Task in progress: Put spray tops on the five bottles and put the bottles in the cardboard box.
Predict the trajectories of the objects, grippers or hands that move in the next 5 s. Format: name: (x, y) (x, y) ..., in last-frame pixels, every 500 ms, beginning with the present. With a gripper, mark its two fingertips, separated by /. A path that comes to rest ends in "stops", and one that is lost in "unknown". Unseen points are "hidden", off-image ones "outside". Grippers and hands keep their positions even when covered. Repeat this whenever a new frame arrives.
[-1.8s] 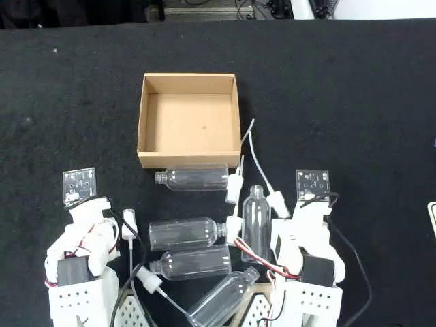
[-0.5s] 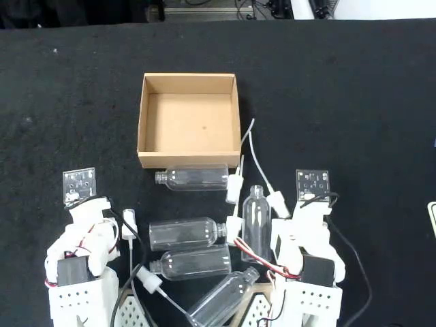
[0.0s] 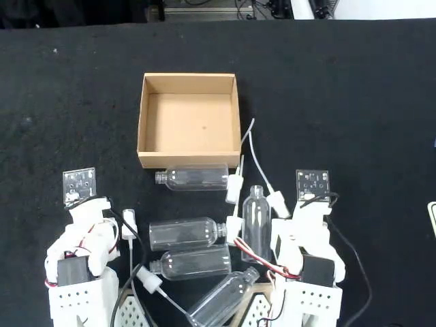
clear plastic bottle: (185, 234) (185, 234) (185, 234) (185, 234) (185, 234) (185, 234) (182, 233) (180, 231) (165, 207) (90, 169) hidden
left gripper: (94, 230)/(102, 229) (94, 230)/(102, 229) (89, 224)/(99, 222) (68, 197)/(104, 197) (114, 199)/(147, 222) (176, 208)/(195, 236) (183, 211)/(201, 236) (188, 214)/(205, 236) (170, 189)/(189, 208) (84, 153)/(112, 166) (10, 183)/(25, 186)
right gripper: (300, 230)/(308, 230) (300, 230)/(308, 230) (300, 228)/(308, 228) (301, 198)/(314, 198) (293, 189)/(310, 187) (300, 225)/(312, 223) (300, 225)/(312, 223) (300, 225)/(312, 223) (300, 225)/(312, 223) (296, 211)/(311, 208) (237, 194)/(257, 184)

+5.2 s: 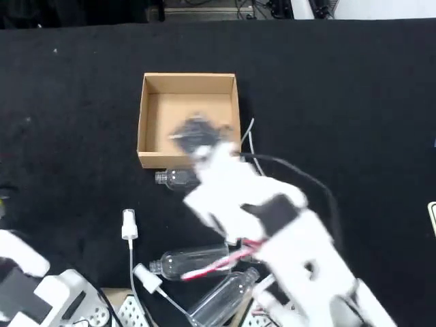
white spray top with tube: (130, 238) (130, 238) (130, 238) (132, 239) (180, 227) (260, 206) (339, 185) (339, 198) hidden hidden hidden
left gripper: (0, 203)/(3, 203) outside outside outside outside outside (59, 194)/(88, 192) stops
right gripper: (199, 192)/(221, 177) (128, 219)/(149, 204) (117, 233)/(140, 219) (119, 235)/(134, 224) (169, 221)/(181, 214) (252, 197)/(265, 194) (334, 173)/(348, 174) (331, 189)/(345, 189) (334, 193)/(349, 193) stops

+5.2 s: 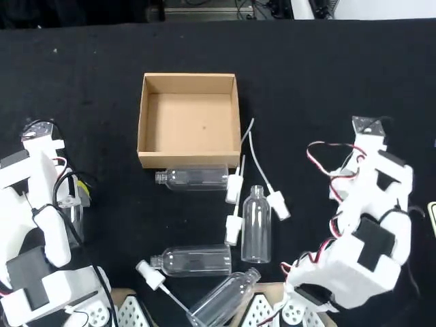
clear plastic bottle: (69, 213) (65, 215) (62, 222) (61, 247) (60, 271) (53, 272) (42, 261) (34, 246) (34, 246) (34, 245) (35, 229)
white spray top with tube: hidden hidden (284, 203) (281, 201) (279, 199) (279, 198) (279, 198) (279, 199) (279, 199) (279, 199) (281, 191)
left gripper: (59, 196)/(89, 195) (59, 198)/(87, 201) (58, 205)/(85, 212) (54, 226)/(80, 237) (50, 248)/(75, 263) (44, 252)/(71, 270) (33, 246)/(61, 267) (23, 233)/(51, 255) (26, 229)/(55, 249) (27, 229)/(58, 251) (28, 216)/(60, 235)
right gripper: (338, 192)/(352, 192) (303, 191)/(318, 190) (276, 189)/(291, 189) (274, 189)/(289, 189) (272, 189)/(287, 189) (272, 189)/(286, 189) (272, 189)/(286, 189) (272, 190)/(286, 190) (272, 190)/(286, 190) (272, 190)/(286, 190) (273, 181)/(288, 181)

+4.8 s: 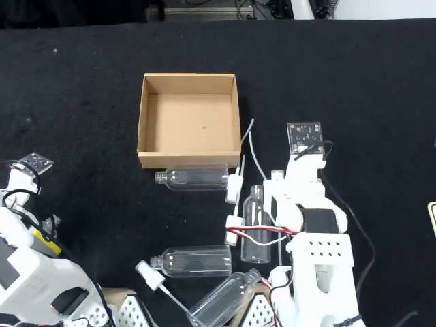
clear plastic bottle: (33, 245) (37, 207) (92, 153) (118, 145) (137, 148) (143, 150) (148, 152) (153, 153) stops
white spray top with tube: (279, 199) (284, 179) (273, 125) (251, 81) (216, 70) (183, 79) (171, 84) (168, 92) (161, 109) (153, 126) (152, 135)
left gripper: (27, 229)/(59, 252) (28, 196)/(62, 210) (79, 146)/(118, 150) (104, 133)/(143, 135) (124, 131)/(161, 135) (131, 132)/(166, 137) (136, 134)/(170, 142) (141, 135)/(174, 146) (141, 135)/(174, 146) (141, 135)/(174, 146) (142, 139)/(176, 147)
right gripper: (272, 190)/(286, 190) (276, 168)/(292, 168) (263, 109)/(286, 107) (240, 65)/(268, 64) (202, 56)/(235, 54) (166, 66)/(200, 61) (154, 73)/(188, 64) (154, 77)/(186, 65) (154, 83)/(186, 68) (154, 90)/(185, 71) (204, 99)/(231, 97)

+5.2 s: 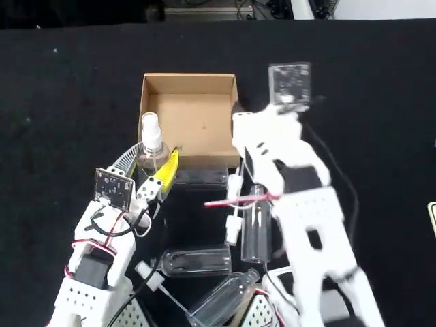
clear plastic bottle: (153, 158) (153, 158) (153, 158) (151, 158) (147, 154) (142, 148) (137, 142) (136, 138) (136, 137) (136, 137) (140, 135)
white spray top with tube: (153, 136) (153, 136) (153, 136) (151, 135) (146, 133) (139, 128) (132, 124) (128, 123) (127, 123) (127, 123) (133, 115)
open cardboard box: (189, 121) (189, 121) (189, 121) (191, 125) (192, 131) (191, 135) (190, 139) (189, 145) (187, 151) stops
clear plastic bottle: (193, 178) (193, 178) (193, 178) (194, 182) (194, 190) (194, 196) (195, 201) (195, 210) (196, 218) stops
white spray top with tube: (236, 177) (236, 177) (237, 177) (239, 178) (243, 182) (245, 185) (247, 188) (248, 191) stops
white spray top with tube: (272, 193) hidden hidden hidden hidden hidden (293, 215) (294, 216) (294, 217) hidden (294, 217)
left gripper: (142, 142)/(177, 149) (142, 142)/(177, 149) (142, 142)/(177, 149) (140, 142)/(175, 148) (135, 139)/(171, 144) (127, 133)/(166, 136) (120, 126)/(161, 127) (115, 123)/(159, 122) (113, 122)/(159, 120) (113, 122)/(159, 120) (122, 117)/(164, 117)
right gripper: (237, 104)/(262, 113) (236, 136)/(264, 131) (237, 145)/(259, 139) (241, 147)/(252, 143) (244, 149)/(250, 146) (243, 151)/(250, 148) (242, 153)/(249, 150) (241, 157)/(248, 153) (240, 159)/(250, 155) (241, 151)/(260, 144) (257, 141)/(278, 136)

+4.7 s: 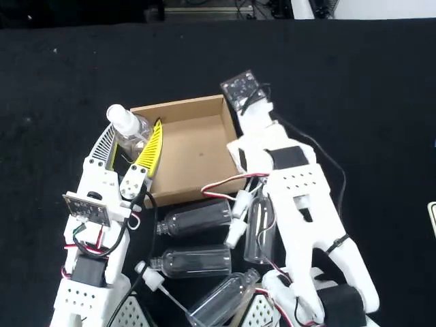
clear plastic bottle: (136, 137) (145, 132) (159, 124) (159, 125) (159, 125) (159, 125) (159, 125) (158, 122) (156, 118) stops
white spray top with tube: (127, 123) (140, 110) (156, 96) (157, 98) (157, 98) (157, 98) (157, 98) (155, 96) (153, 93) stops
left gripper: (113, 122)/(159, 120) (130, 114)/(168, 115) (147, 106)/(179, 109) (147, 107)/(181, 110) (147, 107)/(181, 110) (147, 107)/(181, 110) (147, 107)/(181, 110) (146, 104)/(178, 107) (144, 100)/(174, 103) (142, 98)/(172, 101) (142, 97)/(173, 100)
right gripper: (243, 147)/(263, 140) (263, 140)/(284, 137) (263, 147)/(284, 145) (245, 155)/(267, 150) (244, 151)/(265, 147) (240, 155)/(257, 151) (240, 163)/(253, 159) (247, 161)/(259, 158) (256, 156)/(267, 154) (262, 153)/(272, 151) (262, 153)/(272, 151)

